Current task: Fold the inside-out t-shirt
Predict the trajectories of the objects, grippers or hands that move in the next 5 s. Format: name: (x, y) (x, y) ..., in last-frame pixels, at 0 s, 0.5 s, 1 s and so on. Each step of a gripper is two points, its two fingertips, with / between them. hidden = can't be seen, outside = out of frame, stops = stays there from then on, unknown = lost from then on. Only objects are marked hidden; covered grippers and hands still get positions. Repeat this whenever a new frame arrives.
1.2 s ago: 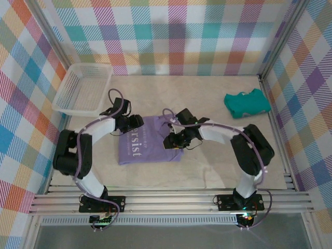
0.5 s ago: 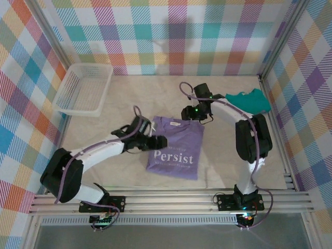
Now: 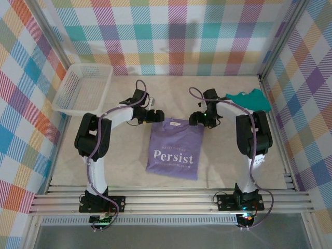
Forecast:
purple t-shirt: (175, 148) (174, 146) (173, 144) (173, 102) (174, 115) (174, 130) (173, 126) (172, 126) (170, 126) (172, 124) (195, 111)
robot's left gripper: (149, 120)/(162, 119) (159, 126)/(165, 126) (159, 122)/(159, 122) (155, 74)/(155, 74) (158, 137)/(158, 137) (157, 122)/(158, 122) (147, 120)/(156, 119) (143, 126)/(151, 124) (144, 126)/(145, 125) (145, 125)/(146, 125) (132, 118)/(142, 114)
robot's right gripper: (192, 124)/(204, 125) (188, 127)/(194, 127) (188, 120)/(188, 120) (192, 69)/(193, 69) (190, 128)/(191, 128) (189, 120)/(189, 120) (190, 119)/(199, 120) (187, 127)/(197, 130) (185, 124)/(191, 127) (180, 125)/(180, 125) (209, 100)/(209, 99)

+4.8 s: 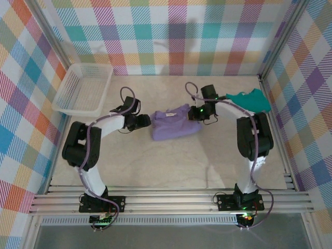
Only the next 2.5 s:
purple t-shirt: (176, 123) (209, 104) (234, 94) (247, 99) (252, 104) (252, 104)
robot's left gripper: (137, 125)/(147, 123) (130, 119)/(141, 116) (129, 123)/(140, 119) (130, 123)/(140, 120) (121, 122)/(136, 117) (100, 127)/(118, 123)
robot's right gripper: (190, 117)/(190, 117) (224, 86)/(224, 86) (241, 78)/(242, 78) (260, 90)/(265, 88) (235, 100)/(251, 97) (223, 130)/(241, 131)

